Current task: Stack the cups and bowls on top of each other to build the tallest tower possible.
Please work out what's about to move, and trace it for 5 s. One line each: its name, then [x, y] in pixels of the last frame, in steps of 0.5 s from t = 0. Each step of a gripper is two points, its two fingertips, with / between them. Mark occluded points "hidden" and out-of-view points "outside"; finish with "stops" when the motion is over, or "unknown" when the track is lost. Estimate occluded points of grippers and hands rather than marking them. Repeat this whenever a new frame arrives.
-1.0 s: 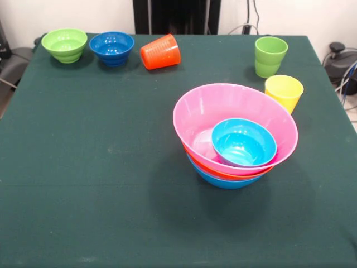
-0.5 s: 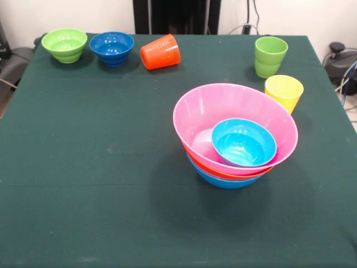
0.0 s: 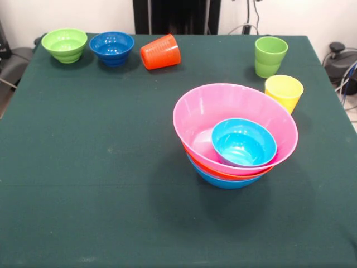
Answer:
gripper: outside [238, 26]/[219, 26] [236, 36]/[218, 37] [234, 34]/[217, 36] [236, 13]/[218, 11] outside [257, 7]/[236, 2] [249, 20]/[230, 12] [256, 8]/outside [246, 9]/outside [229, 21]/[212, 8]

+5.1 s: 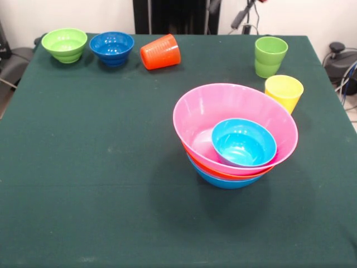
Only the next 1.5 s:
gripper: [232, 25]/[215, 14] [260, 44]/[242, 36] [322, 38]/[300, 34] [330, 49]/[308, 45]

